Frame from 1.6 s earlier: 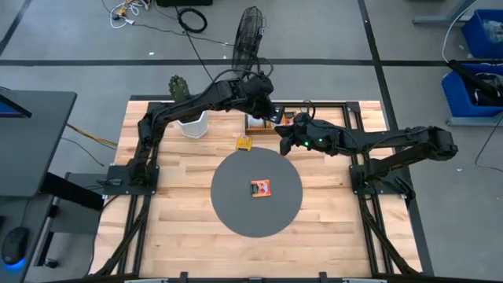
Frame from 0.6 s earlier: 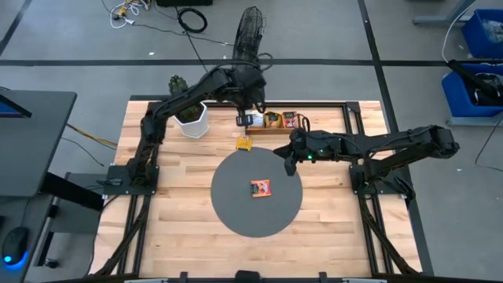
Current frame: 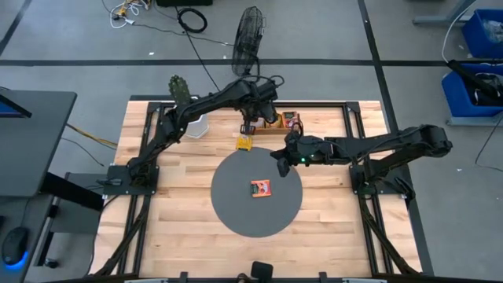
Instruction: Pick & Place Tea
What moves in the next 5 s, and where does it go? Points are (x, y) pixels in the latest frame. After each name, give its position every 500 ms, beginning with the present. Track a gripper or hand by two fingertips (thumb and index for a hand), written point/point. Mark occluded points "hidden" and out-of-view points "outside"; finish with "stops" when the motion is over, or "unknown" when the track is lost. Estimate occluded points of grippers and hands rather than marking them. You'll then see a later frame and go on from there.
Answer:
red-orange tea packet: (261, 188) (261, 188) (261, 188) (261, 188) (261, 188) (261, 188) (261, 188) (261, 188) (261, 188) (259, 186) (260, 167)
hand on the right: outside outside (243, 281)/(239, 276) (243, 281)/(240, 276) (244, 281)/(240, 270) (246, 280)/(240, 259) outside outside outside outside outside
robot's left gripper: (253, 117)/(253, 117) (254, 119)/(254, 119) (251, 120)/(251, 120) (249, 121)/(249, 121) (251, 118)/(251, 121) (251, 97)/(250, 106) (244, 101)/(247, 109) (251, 115)/(254, 122) (255, 129)/(257, 136) (255, 129)/(257, 136) (255, 122)/(257, 129)
robot's right gripper: (271, 154)/(271, 154) (270, 156)/(270, 156) (270, 157)/(270, 157) (270, 157)/(270, 157) (271, 158)/(271, 157) (271, 158)/(271, 158) (274, 170)/(274, 166) (267, 179)/(267, 172) (265, 188)/(264, 181) (264, 186)/(264, 185) (264, 167)/(264, 167)

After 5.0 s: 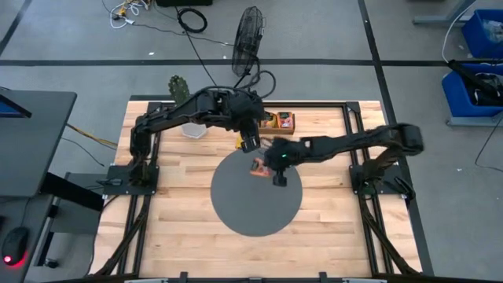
red-orange tea packet: (260, 167) (267, 140) (274, 113) (281, 86) (277, 95) (273, 103) (270, 106) (269, 105) (269, 105) (274, 109) (280, 114)
robot's left gripper: (255, 122)/(257, 129) (264, 93)/(268, 100) (267, 86)/(275, 97) (272, 82)/(279, 90) (276, 89)/(276, 89) (267, 106)/(267, 106) (268, 107)/(268, 107) (268, 107)/(268, 108) (266, 108)/(267, 109) (248, 107)/(250, 112) (248, 109)/(250, 114)
robot's right gripper: (264, 167)/(264, 167) (285, 109)/(285, 109) (287, 92)/(287, 92) (285, 93)/(285, 93) (282, 97)/(283, 96) (289, 107)/(293, 96) (272, 108)/(273, 98) (270, 110)/(271, 103) (272, 105)/(272, 105) (284, 91)/(284, 91) (285, 108)/(285, 108)

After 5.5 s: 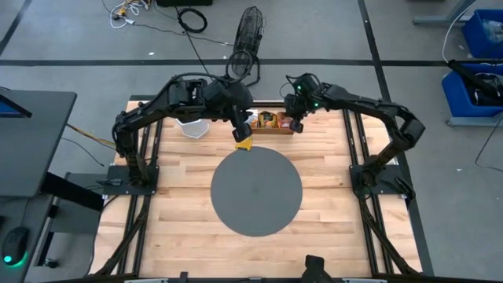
robot's left gripper: (249, 109)/(251, 113) (249, 109)/(251, 113) (248, 109)/(250, 114) (240, 118)/(240, 124) (241, 147)/(239, 151) (242, 141)/(239, 147) (242, 139)/(237, 147) (242, 143)/(236, 150) (241, 145)/(236, 152) (238, 150)/(237, 151) (242, 147)/(242, 147)
robot's right gripper: (285, 116)/(285, 116) (285, 122)/(285, 122) (286, 122)/(286, 117) (286, 119)/(287, 112) (290, 145)/(291, 139) (287, 158)/(287, 152) stops

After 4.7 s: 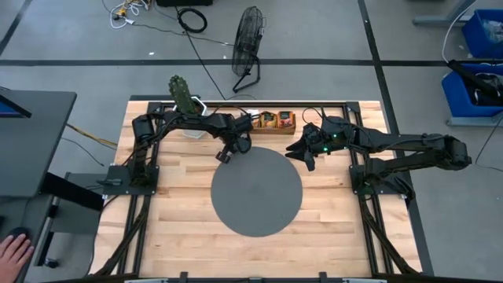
robot's left gripper: (238, 150)/(238, 151) (244, 145)/(243, 145) (243, 137)/(238, 145) (239, 143)/(236, 148) (237, 146)/(237, 146) (249, 136)/(245, 142) (247, 134)/(243, 139) (245, 132)/(243, 139) (241, 138)/(248, 141) (241, 135)/(251, 137) (239, 140)/(251, 142)

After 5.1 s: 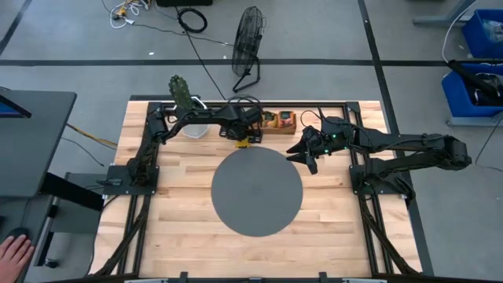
yellow tea packet: (243, 141) (241, 144) (242, 143) (246, 144) (243, 152) (240, 157) hidden (278, 114) (276, 111) (272, 108) (279, 117)
robot's left gripper: (239, 140)/(250, 142) (244, 144)/(244, 144) (244, 140)/(245, 140) (251, 146)/(252, 146) (250, 148)/(251, 148) (245, 158)/(245, 158) (264, 156)/(264, 156) (281, 114)/(281, 115) (279, 113)/(279, 115) (276, 111)/(275, 112) (283, 122)/(282, 123)
robot's right gripper: (286, 159)/(287, 152) (286, 159)/(287, 153) (286, 160)/(285, 152) (277, 164)/(274, 155) (261, 167)/(255, 160) (257, 178)/(251, 172) (289, 163)/(289, 158) (296, 142)/(295, 140) (294, 124)/(287, 121) (291, 120)/(281, 115) (290, 124)/(279, 119)

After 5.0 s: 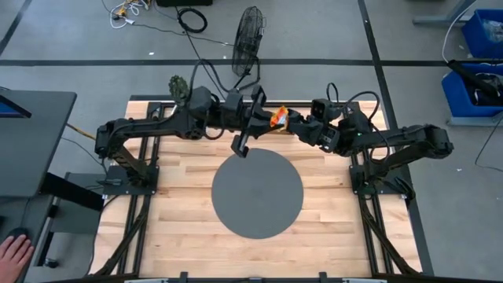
yellow tea packet: (279, 117) (279, 117) (279, 116) (278, 114) (276, 112) (272, 108) (268, 109) (270, 118) stops
robot's left gripper: (283, 122)/(282, 123) (282, 122)/(282, 124) (282, 119)/(282, 122) (281, 111)/(279, 121) (282, 105)/(274, 130) (250, 102)/(249, 122) (239, 110)/(240, 127) (228, 123)/(231, 140) stops
robot's right gripper: (290, 124)/(279, 119) (288, 123)/(281, 119) (287, 120)/(286, 120) (287, 122)/(287, 122) (285, 117)/(285, 117) (278, 110)/(278, 110) (275, 107)/(275, 107) (274, 114)/(274, 114) (273, 119)/(273, 119) (271, 121)/(271, 120) (268, 122)/(271, 114)

